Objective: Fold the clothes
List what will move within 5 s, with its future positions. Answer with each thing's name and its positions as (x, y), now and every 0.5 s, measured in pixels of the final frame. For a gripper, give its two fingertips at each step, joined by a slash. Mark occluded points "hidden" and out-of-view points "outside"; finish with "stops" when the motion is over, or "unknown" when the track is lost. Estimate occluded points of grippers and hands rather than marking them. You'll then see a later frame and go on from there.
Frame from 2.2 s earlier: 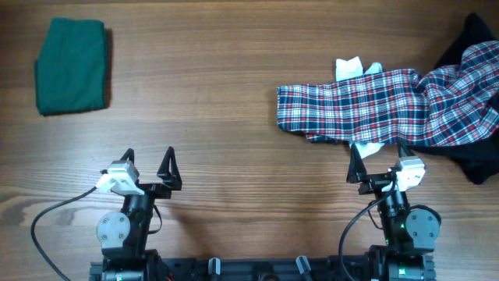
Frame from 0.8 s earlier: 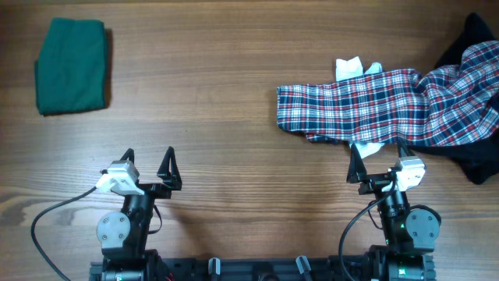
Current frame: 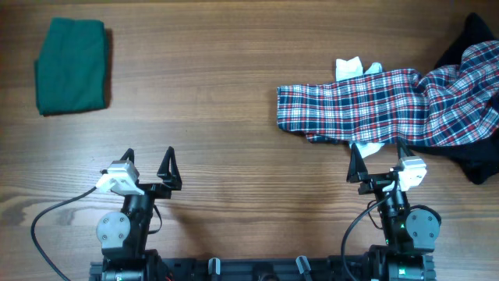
plaid sleeveless garment: (402, 103) (402, 103) (402, 103) (402, 103) (402, 103) (402, 103) (402, 103) (402, 103) (402, 103) (400, 103) (373, 91)
robot's left gripper: (132, 150)/(169, 147) (137, 143)/(175, 147) (144, 129)/(180, 131) (188, 90)/(217, 90) (233, 74)/(267, 83) (280, 74)/(313, 88) (260, 94)/(292, 92) (270, 104)/(290, 103) (279, 106)/(298, 106) (291, 110)/(292, 110) (267, 57)/(267, 57)
robot's right gripper: (355, 145)/(397, 140) (353, 144)/(391, 136) (350, 121)/(387, 113) (343, 78)/(375, 81) (368, 85)/(408, 97) (394, 75)/(439, 92) (402, 70)/(448, 89) stops

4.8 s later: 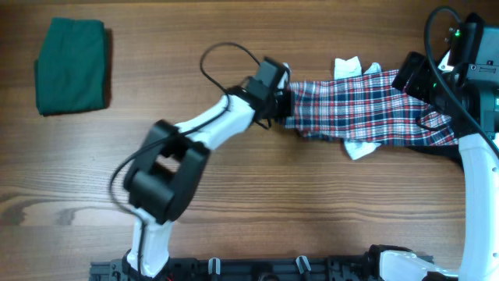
plaid sleeveless garment: (398, 103) (335, 72) (285, 77) (261, 77) (251, 80) (251, 81) (253, 84) stops
light blue cloth: (359, 106) (355, 116) (351, 119) (338, 121) (326, 121) (326, 121) (333, 118) (373, 98) (414, 77) (439, 76) (454, 88)
robot's left gripper: (288, 101)/(288, 101) (230, 25)/(231, 25) (200, 29)/(200, 29) (147, 27)/(147, 27) (143, 32)/(143, 32) (142, 33)/(143, 33) (135, 37)/(148, 32) (132, 40)/(152, 31) stops
robot's right gripper: (404, 69)/(449, 88) (391, 70)/(434, 88) (358, 83)/(397, 93) (352, 79)/(389, 87) (344, 85)/(376, 93) (322, 121)/(353, 126) (327, 132)/(341, 136) (343, 132)/(344, 132) (430, 52)/(431, 52) outside (490, 50)/outside

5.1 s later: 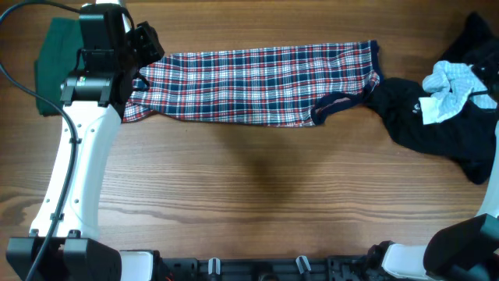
light blue cloth: (457, 91) (457, 90) (460, 89) (457, 90) (460, 82) (465, 68) stops
black garment: (451, 108) (451, 108) (451, 108) (451, 108) (451, 103) (452, 95) stops
robot's right gripper: (477, 47)/outside (394, 87)/(396, 88) (409, 133)/(410, 133) (446, 126)/(446, 126) (440, 120)/(440, 120) (454, 82)/(455, 83) (443, 63)/(463, 77) (391, 76)/(416, 92) (410, 78)/(440, 94) (417, 86)/(441, 98) (424, 92)/(424, 92)

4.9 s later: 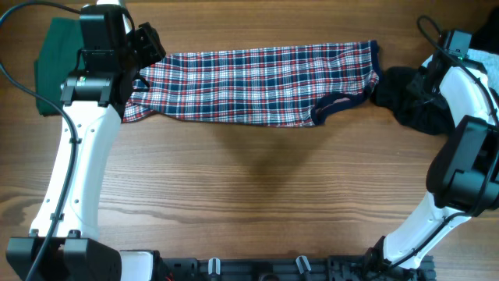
light blue cloth: (466, 68) (457, 66) (452, 66) (448, 66) stops
black garment: (452, 94) (455, 81) (458, 79) (461, 77) (466, 82) (472, 88) (471, 88) (468, 92) stops
robot's left gripper: (131, 44)/(154, 34) (131, 44)/(154, 34) (131, 42)/(154, 32) (131, 42)/(154, 32) (132, 41)/(155, 32) (132, 42)/(155, 32) (131, 44)/(157, 34) (133, 51)/(161, 39) (134, 89)/(168, 75) (132, 105)/(163, 92) (135, 106)/(163, 94)
robot's right gripper: (423, 93)/(424, 93) (463, 23)/(464, 23) outside outside outside outside outside outside (375, 35)/(409, 47) (350, 73)/(379, 84) (351, 73)/(379, 82)

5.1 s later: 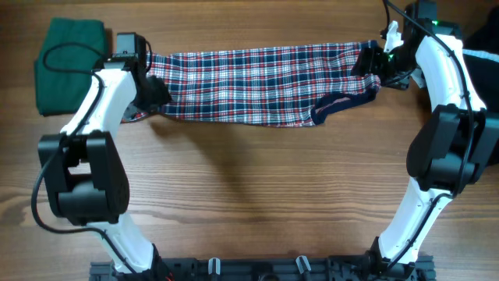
plaid sleeveless garment: (254, 84) (254, 84) (254, 84) (254, 84) (254, 84) (254, 84) (253, 84) (254, 81) (264, 75) (276, 78) (307, 100)
robot's left gripper: (135, 112)/(162, 101) (128, 130)/(149, 119) (129, 131)/(150, 120) (128, 112)/(149, 100) (127, 103)/(147, 90) (127, 106)/(146, 93) (141, 102)/(141, 102) (126, 74)/(126, 74) (108, 38)/(109, 38) (113, 37)/(118, 34) (110, 50)/(130, 38)
robot's right gripper: (353, 73)/(380, 83) (366, 78)/(382, 83) (366, 93)/(383, 99) (364, 92)/(376, 98) (368, 93)/(369, 93) (367, 96)/(367, 96) (367, 95)/(367, 95) (385, 64)/(385, 64) (432, 47)/(433, 47) (443, 45)/(444, 45) (443, 46)/(443, 46)

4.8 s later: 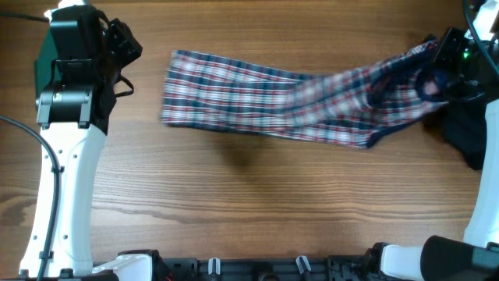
plaid sleeveless garment: (302, 100) (313, 100) (313, 100) (313, 100) (313, 100) (313, 100) (313, 100) (315, 99) (316, 99) (323, 99) (309, 101)
robot's left gripper: (105, 41)/(125, 29) (144, 83)/(162, 73) (177, 118)/(189, 113) (173, 116)/(186, 111) (178, 118)/(191, 112) (179, 122)/(192, 116) (180, 120)/(192, 114) (184, 123)/(190, 121) (187, 117)/(188, 117) (179, 72)/(179, 72) (176, 77)/(182, 74)

